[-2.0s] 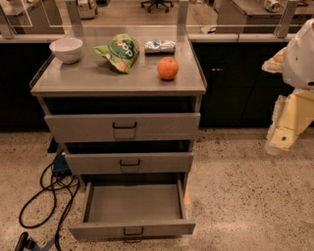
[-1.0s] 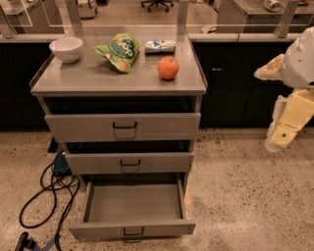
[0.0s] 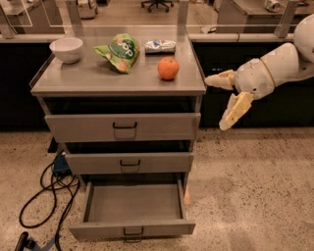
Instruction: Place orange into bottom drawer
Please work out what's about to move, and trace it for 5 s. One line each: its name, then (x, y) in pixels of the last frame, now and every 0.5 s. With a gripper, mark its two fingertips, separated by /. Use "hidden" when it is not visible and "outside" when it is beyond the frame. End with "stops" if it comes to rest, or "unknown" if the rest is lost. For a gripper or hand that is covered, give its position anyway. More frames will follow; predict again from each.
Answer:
robot gripper: (223, 127)/(206, 81) (209, 119)/(197, 73) (210, 120)/(195, 75) (209, 121)/(200, 78) (203, 123)/(203, 81) (196, 126)/(205, 85) (187, 130)/(207, 92) (185, 128)/(206, 89) (173, 115)/(202, 77) (164, 105)/(199, 66) (161, 95)/(199, 59)

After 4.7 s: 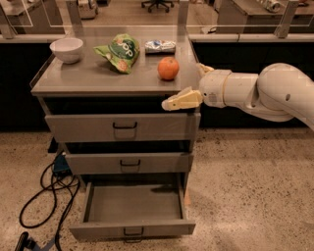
orange: (168, 68) (168, 68) (168, 68) (168, 68) (168, 67) (167, 66) (167, 65) (173, 62) (174, 60) (172, 51) (170, 36)
robot gripper: (164, 105)/(199, 66) (159, 90)/(199, 56) (156, 82)/(199, 52) (155, 79)/(198, 50) (154, 72)/(196, 49) (154, 66)/(194, 47) (157, 63)/(191, 47) (162, 58)/(182, 49) (163, 56)/(181, 48) (162, 48)/(180, 38) (158, 32)/(178, 21)

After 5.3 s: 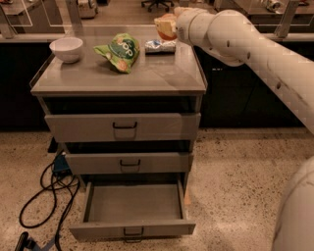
orange: (168, 27) (162, 43) (175, 58) (168, 48) (161, 38) (160, 41) (159, 51) (153, 53) (150, 53) (139, 53) (150, 62)
robot gripper: (156, 23)/(176, 11) (152, 36)/(169, 29) (167, 51)/(179, 45) (159, 39)/(171, 34) (151, 28)/(163, 23) (151, 31)/(163, 26) (150, 40)/(161, 35) (144, 42)/(155, 37) (140, 41)/(151, 36) (129, 40)/(140, 36) (137, 37)/(145, 33)

